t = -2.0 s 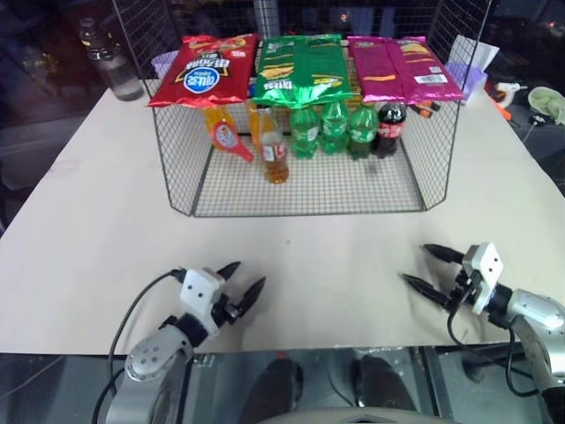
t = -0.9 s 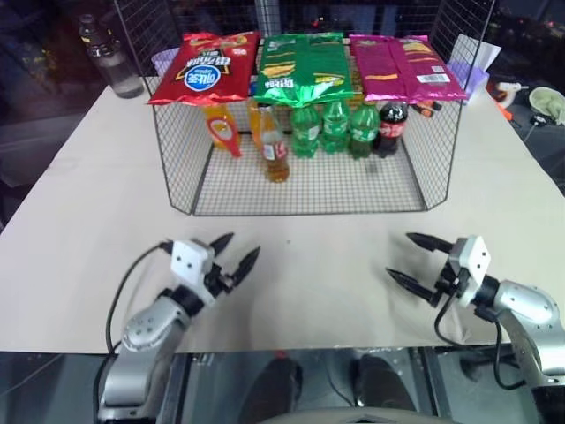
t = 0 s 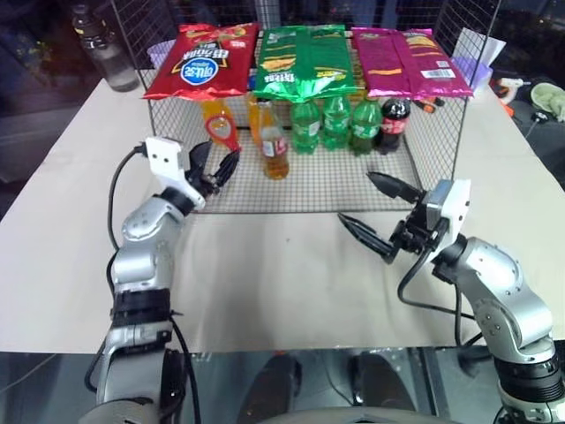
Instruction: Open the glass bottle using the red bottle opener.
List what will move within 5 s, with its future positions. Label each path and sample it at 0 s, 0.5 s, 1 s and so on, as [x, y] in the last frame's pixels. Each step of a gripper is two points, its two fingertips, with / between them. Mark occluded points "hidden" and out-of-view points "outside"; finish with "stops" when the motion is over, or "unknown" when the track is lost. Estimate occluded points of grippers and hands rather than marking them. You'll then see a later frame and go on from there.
red bottle opener: [223, 132] [222, 130] [226, 132] [231, 130] [233, 131] [229, 132] [224, 131] [218, 123] [246, 148] [282, 182] [308, 202]
left gripper: [211, 141]/[239, 150] [213, 113]/[242, 122] [212, 115]/[240, 123] [227, 123]/[232, 125] [229, 125]/[234, 126] [223, 125]/[229, 126] [219, 124]/[223, 125] [213, 115]/[217, 117] [242, 140]/[246, 142] [278, 172]/[282, 174] [304, 191]/[308, 194]
right gripper: [366, 173]/[338, 213] [370, 185]/[341, 223] [367, 188]/[338, 226] [366, 187]/[338, 225] [368, 191]/[338, 228] [372, 198]/[343, 234] [373, 202]/[343, 237] [372, 204]/[343, 238] [353, 209]/[327, 241] [329, 215]/[307, 243] [313, 220]/[292, 246]

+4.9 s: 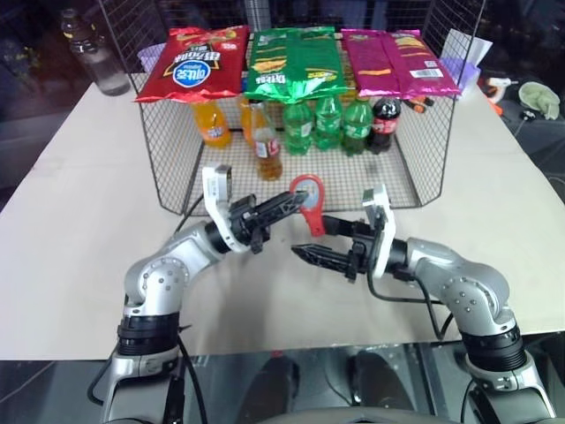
red bottle opener: [308, 201] [307, 204] [328, 195] [372, 178] [405, 161] [408, 163] [406, 167] [405, 165] [403, 161] [393, 163] [388, 164]
glass bottle with amber drink: [266, 145] [264, 145] [265, 144] [267, 144] [264, 144] [266, 144] [265, 145] [266, 149] [278, 182] [290, 212] [291, 221]
red metal bottle cap: [255, 102] [254, 102] [255, 101] [257, 101] [253, 101] [255, 101] [254, 104] [255, 109] [268, 139] [282, 171] [287, 186]
left gripper: [304, 191]/[308, 193] [303, 193]/[307, 196] [284, 181]/[296, 187] [251, 150]/[275, 160] [247, 133]/[283, 145] [251, 133]/[282, 141] [258, 133]/[288, 142] [257, 140]/[286, 148] [273, 171]/[305, 183] [282, 199]/[317, 216] [282, 201]/[322, 228]
right gripper: [315, 218]/[291, 248] [304, 226]/[296, 235] [322, 216]/[318, 220] [362, 195]/[358, 199] [392, 177]/[388, 180] [394, 179]/[391, 182] [393, 183]/[389, 185] [392, 181]/[388, 184] [392, 177]/[388, 180] [385, 178]/[380, 182] [381, 180]/[376, 184]

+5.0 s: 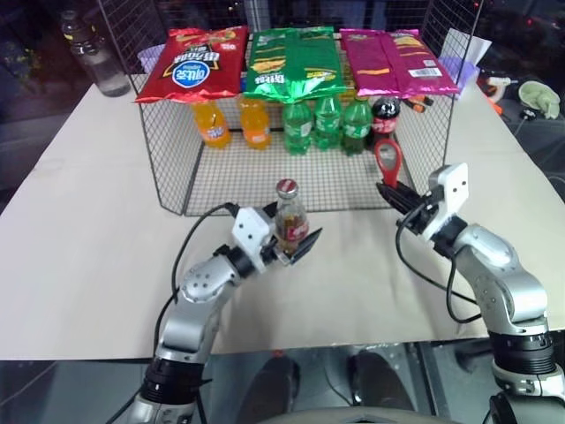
red bottle opener: [388, 164] [386, 169] [384, 171] [383, 171] [365, 172] [325, 181] [313, 184] [304, 186] [303, 184] [310, 174] [330, 136]
red metal bottle cap: [287, 186] [286, 187] [286, 187] [288, 188] [288, 189] [289, 189] [289, 189] [290, 188] [291, 188] [300, 182] hidden
left gripper: [282, 201]/[322, 228] [281, 193]/[321, 220] [281, 190]/[321, 217] [285, 193]/[317, 214] [286, 194]/[314, 212] [287, 194]/[313, 211] [288, 193]/[314, 210] [290, 193]/[315, 210] [291, 194]/[316, 211] [298, 190]/[322, 208] [298, 190]/[323, 208]
right gripper: [381, 180]/[376, 184] [380, 184]/[374, 187] [379, 185]/[373, 189] [379, 185]/[373, 189] [365, 181]/[358, 187] [331, 180]/[324, 188] [321, 174]/[319, 188] [313, 172]/[315, 189] [311, 169]/[315, 184] [316, 148]/[320, 161] [340, 123]/[341, 140]

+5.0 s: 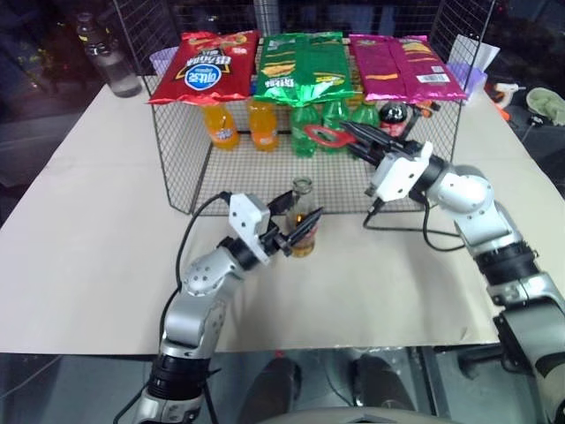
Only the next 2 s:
red bottle opener: [330, 136] [345, 173] [349, 180] [365, 204] [358, 228]
left gripper: [298, 190]/[323, 208] [290, 187]/[325, 211] [284, 192]/[319, 219] [258, 215]/[290, 243] [239, 227]/[274, 248]
right gripper: [340, 123]/[341, 140] [349, 170]/[344, 180] [353, 179]/[348, 188] [373, 209]/[365, 221] [373, 234]/[359, 256]

